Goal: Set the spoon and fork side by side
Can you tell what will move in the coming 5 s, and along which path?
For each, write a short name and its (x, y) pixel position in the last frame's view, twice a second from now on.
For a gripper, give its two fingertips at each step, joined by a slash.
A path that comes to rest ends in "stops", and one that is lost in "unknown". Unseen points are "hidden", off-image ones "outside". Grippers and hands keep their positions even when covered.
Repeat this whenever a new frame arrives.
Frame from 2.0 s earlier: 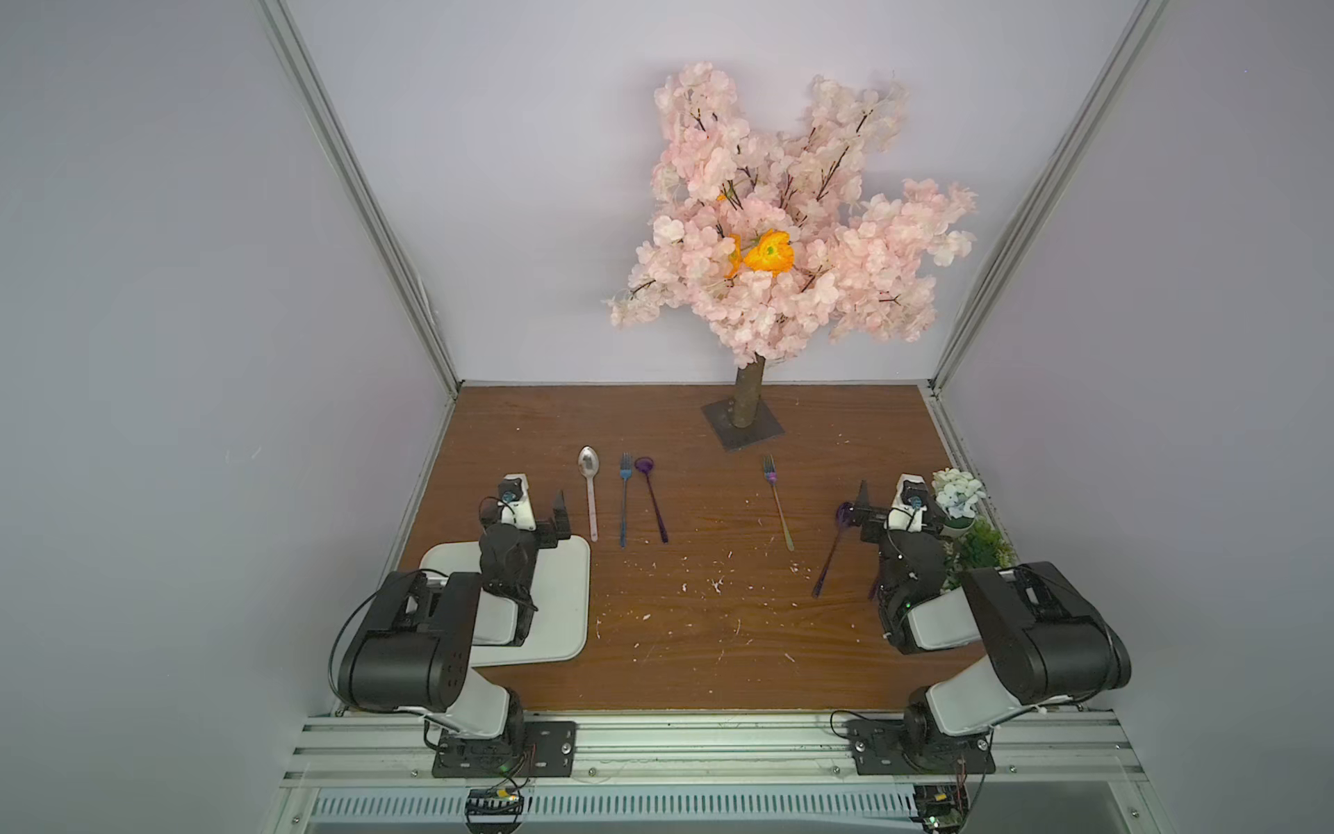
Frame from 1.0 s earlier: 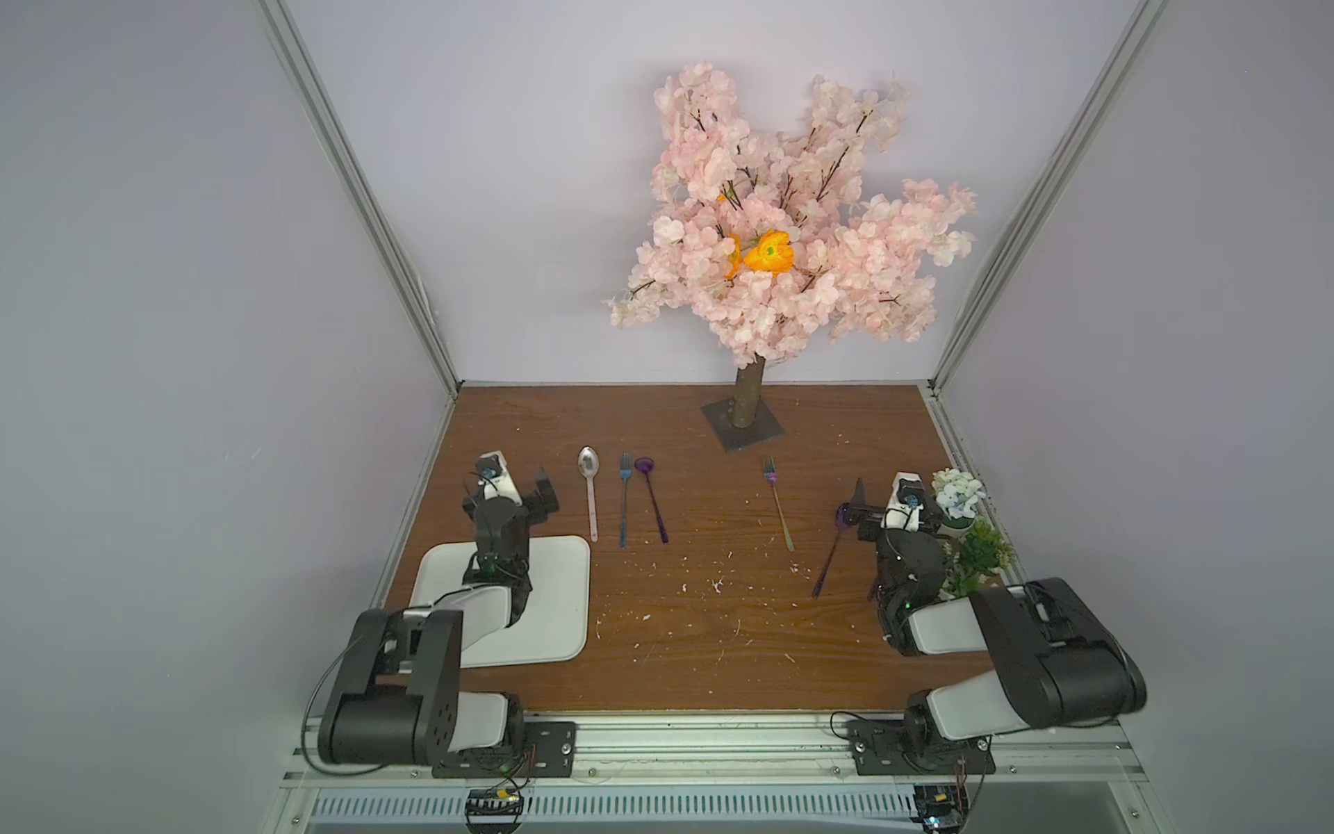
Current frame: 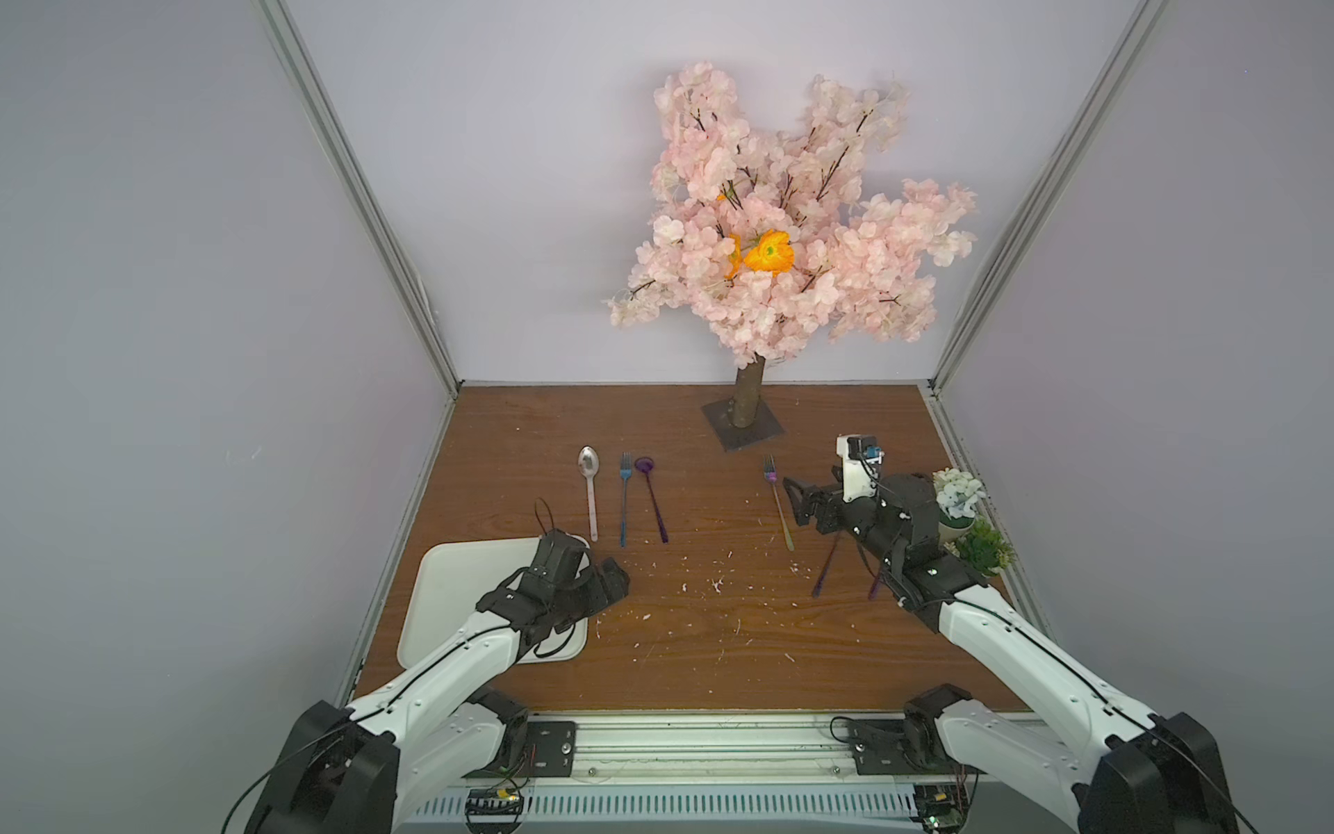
white tray: (498, 600) (570, 614) (623, 619) (623, 619) (627, 618) (643, 613) (663, 609) (680, 605) stops
robot's left gripper: (589, 604)/(630, 580) (668, 633)/(707, 621) (716, 570)/(756, 567) (519, 554)/(560, 523) (535, 602)/(574, 567) (585, 590)/(617, 558) (565, 563)/(606, 536) (537, 511)/(583, 488) (560, 528)/(603, 508) (556, 521)/(599, 502) (551, 520)/(595, 501)
robot's right gripper: (786, 479)/(830, 472) (789, 481)/(829, 477) (757, 528)/(790, 520) (697, 604)/(733, 584) (707, 607)/(741, 587) (748, 585)/(784, 572) (751, 543)/(799, 529) (768, 500)/(806, 493) (761, 501)/(781, 497) stops

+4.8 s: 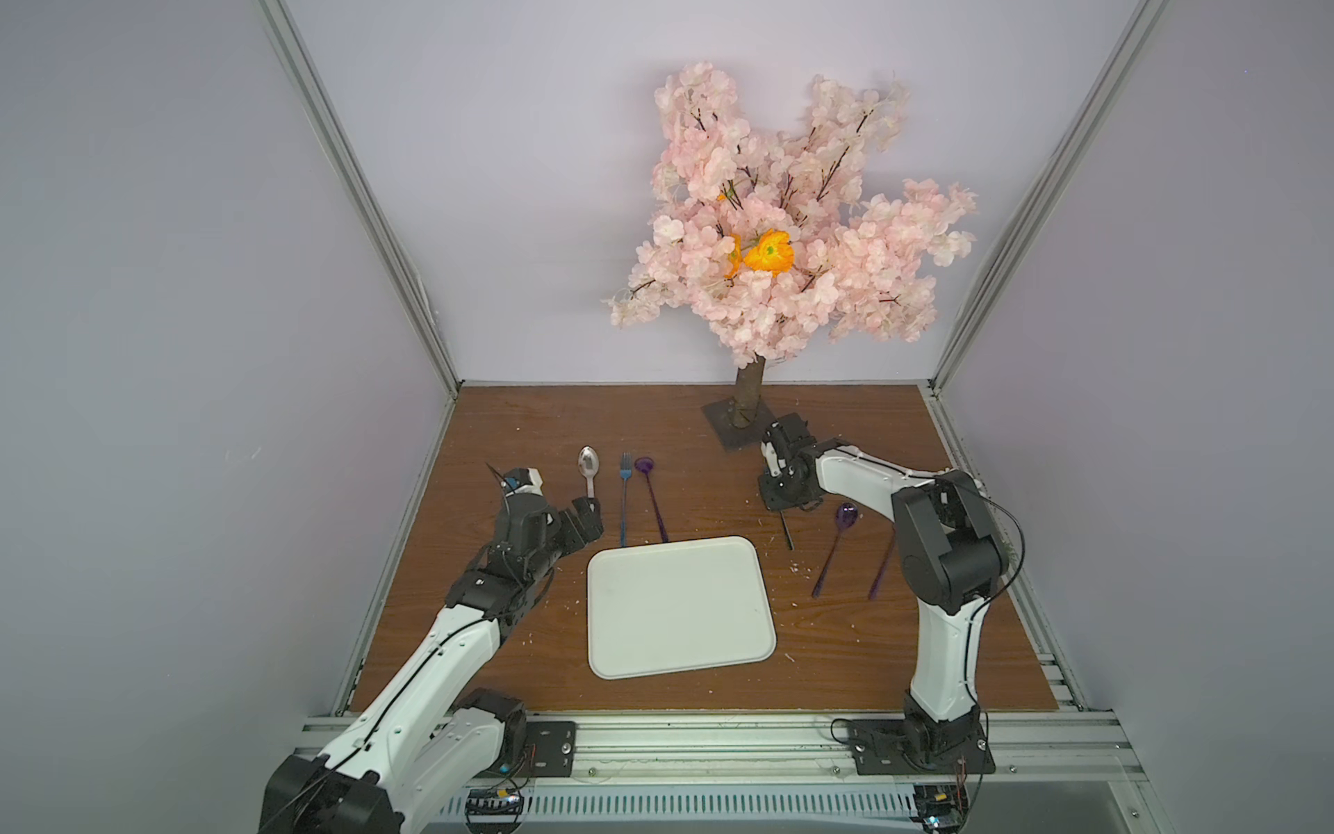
iridescent fork: (780, 502) (784, 502) (790, 502) hidden (763, 528) (763, 528) (763, 528) (765, 526) (780, 515) (765, 523) (691, 563)
robot's left gripper: (553, 521)/(596, 502) (549, 521)/(593, 502) (544, 523)/(589, 503) (514, 526)/(560, 499) stops
robot's right gripper: (769, 500)/(780, 498) (776, 494)/(776, 494) (786, 494)/(786, 494) (721, 540)/(721, 540) (745, 511)/(765, 503) (746, 528)/(764, 518) (750, 524)/(764, 515) (755, 522)/(756, 521) (774, 509)/(774, 509) (763, 512)/(763, 512) (668, 579)/(668, 578)

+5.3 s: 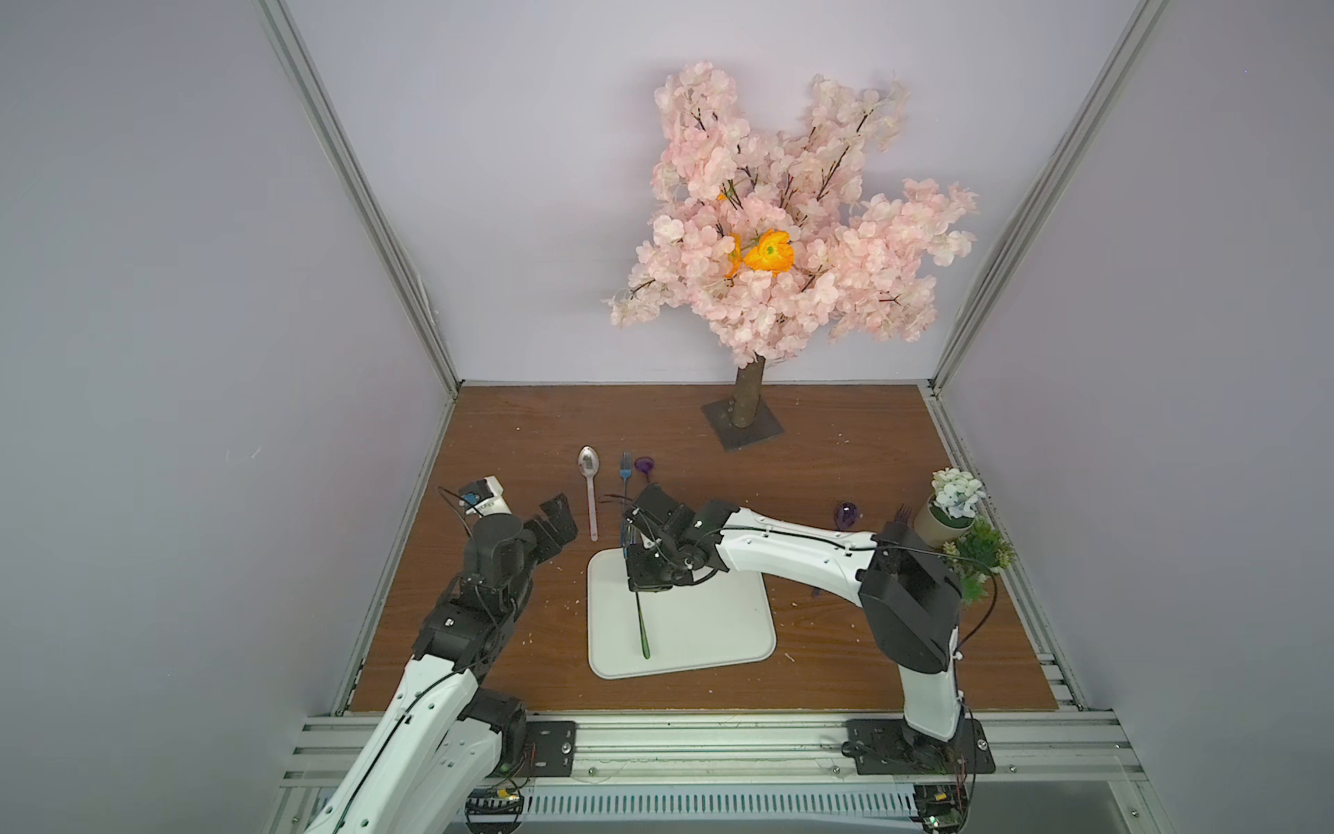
iridescent fork: (638, 592) (619, 610) stops
robot's left gripper: (517, 522)/(563, 498) (516, 525)/(561, 500) (515, 524)/(560, 500) (515, 524)/(560, 500) (515, 525)/(560, 500) (515, 525)/(560, 500) (514, 530)/(560, 504) (540, 531)/(584, 509) (550, 518)/(592, 498) stops
robot's right gripper: (635, 587)/(635, 587) (608, 605)/(609, 605) (611, 608)/(611, 608) (611, 606)/(611, 606) (611, 601)/(611, 601) (604, 598)/(616, 599) (684, 531)/(715, 536) (838, 514)/(868, 525) (831, 542)/(849, 548) (830, 538)/(844, 543) (833, 533)/(839, 535)

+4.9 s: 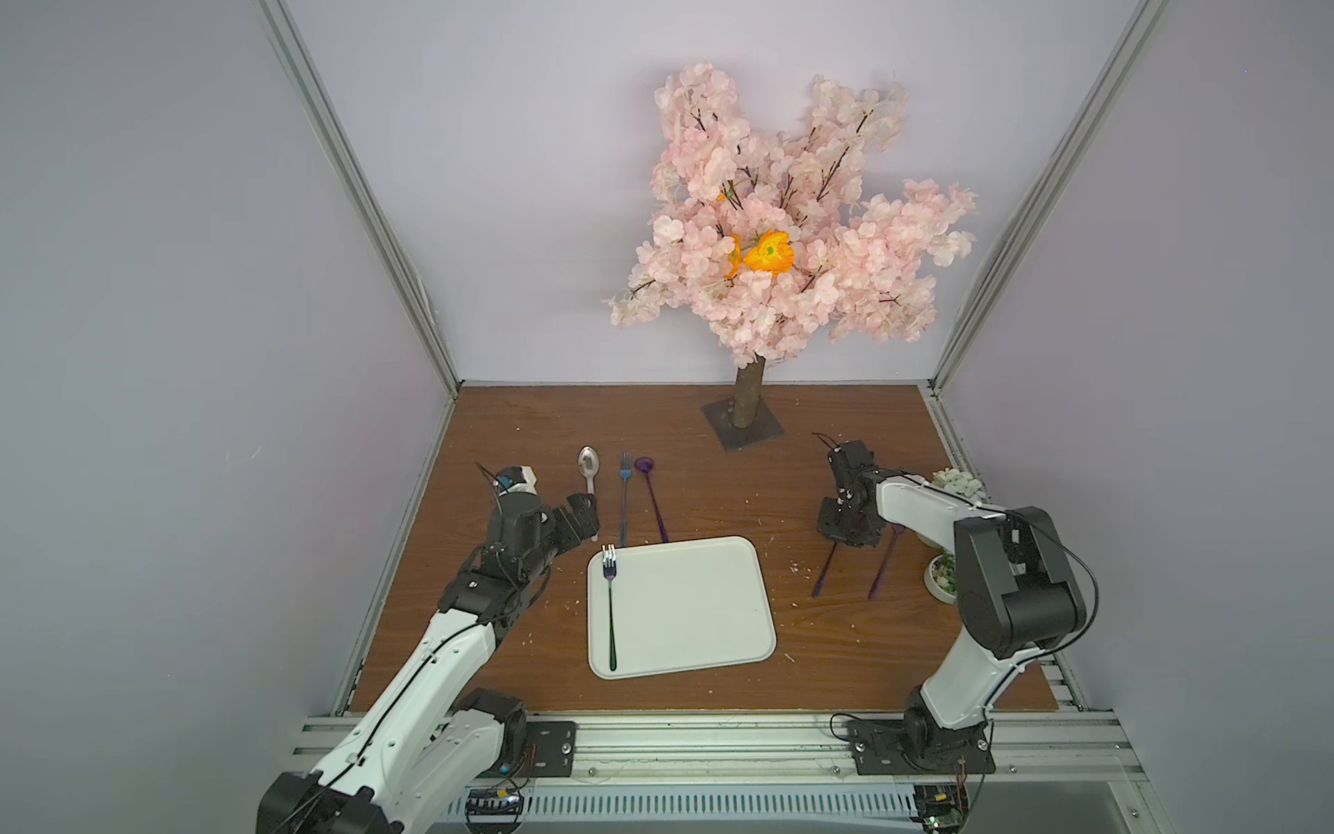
dark purple spoon: (834, 546) (835, 548) (825, 546) (747, 555) (655, 611) (634, 609) stops
robot's left gripper: (549, 519)/(593, 498) (547, 518)/(590, 497) (540, 520)/(584, 499) (523, 533)/(568, 507) (506, 533)/(552, 505) (503, 531)/(548, 503) (503, 531)/(548, 503) (503, 531)/(548, 503) (503, 531)/(548, 503) (520, 532)/(566, 507) (523, 529)/(569, 505)
robot's right gripper: (832, 534)/(841, 537) (836, 530)/(836, 530) (833, 522)/(833, 522) (734, 535)/(734, 535) (648, 595)/(648, 595) (629, 590)/(630, 590) (633, 589)/(633, 589) (631, 589)/(636, 589) (626, 579)/(647, 580) (791, 504)/(823, 513) (874, 542)/(901, 553)

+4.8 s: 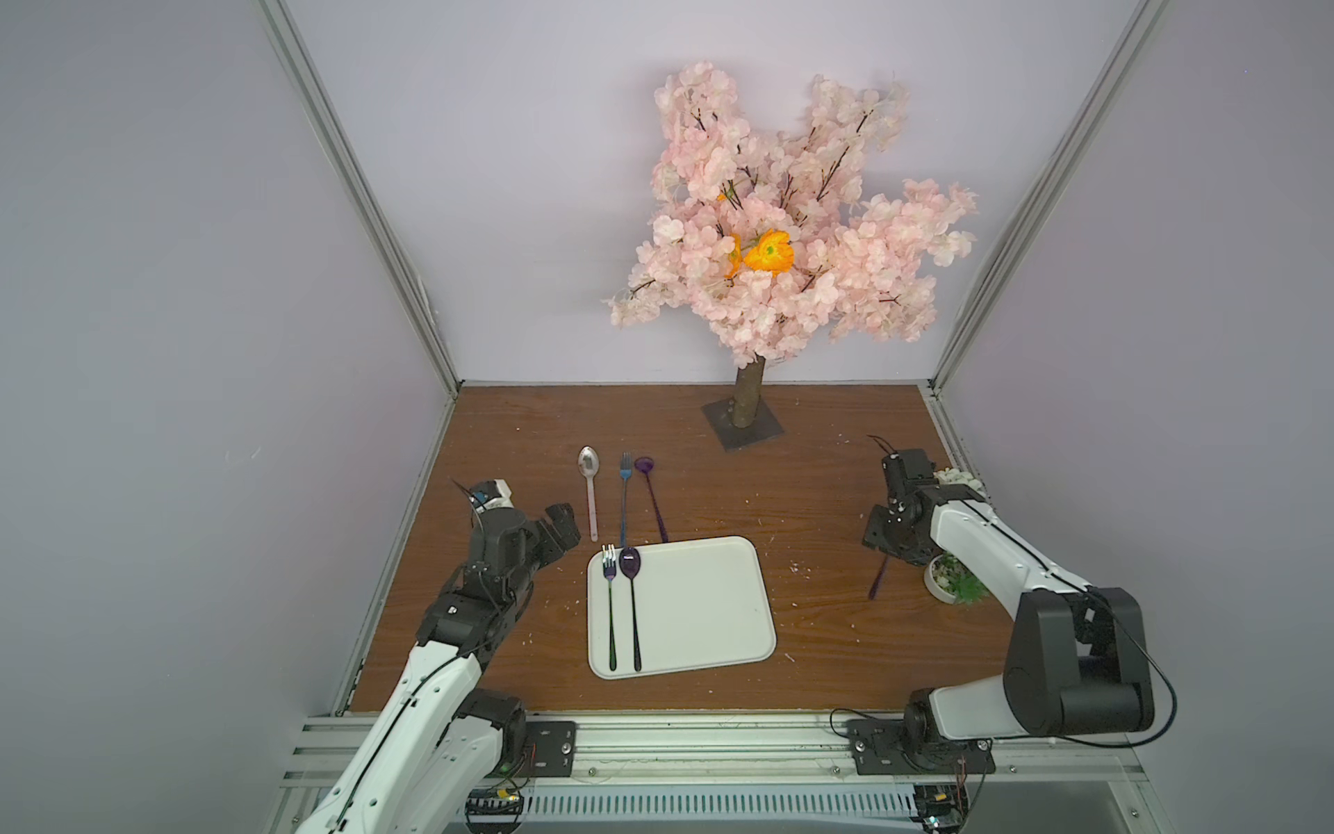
purple fork: (888, 553) (884, 551) (869, 548) (845, 538) (728, 560) (667, 598) stops
robot's right gripper: (870, 539)/(898, 551) (882, 542)/(898, 549) (884, 544)/(884, 544) (844, 530)/(844, 530) (713, 546)/(713, 546) (655, 593)/(655, 593) (654, 602)/(654, 602) (651, 606)/(651, 606) (650, 603)/(651, 603) (656, 600)/(662, 601) (651, 579)/(673, 579)

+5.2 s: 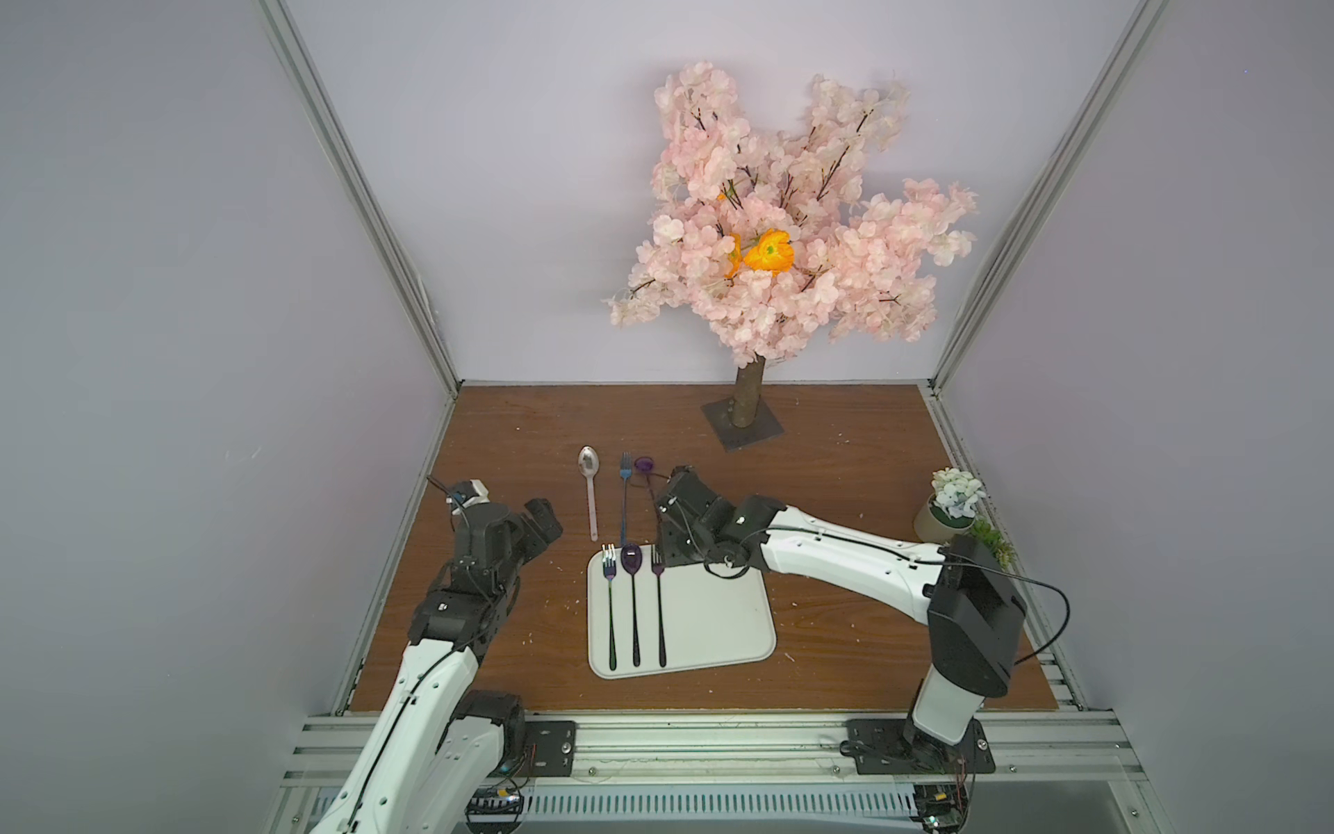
magenta-purple spoon: (652, 496) (652, 496) (652, 496) (654, 495) (661, 488) (667, 479) (696, 488) (696, 490) stops
robot's left gripper: (502, 533)/(547, 504) (513, 535)/(556, 506) (519, 533)/(563, 507) (521, 533)/(564, 507) (530, 527)/(572, 504) (574, 505)/(605, 495) (670, 526)/(693, 530) (684, 521)/(710, 524) (695, 524)/(696, 524) (693, 533)/(694, 533) (703, 540)/(703, 540)
robot's right gripper: (660, 546)/(684, 544) (645, 477)/(663, 472) (638, 481)/(653, 476) (644, 483)/(652, 481) (652, 472)/(652, 472) (653, 455)/(653, 455) (693, 464)/(693, 464) (694, 464)/(694, 464) (691, 469)/(691, 469) (688, 474)/(709, 476) (695, 491)/(702, 483)

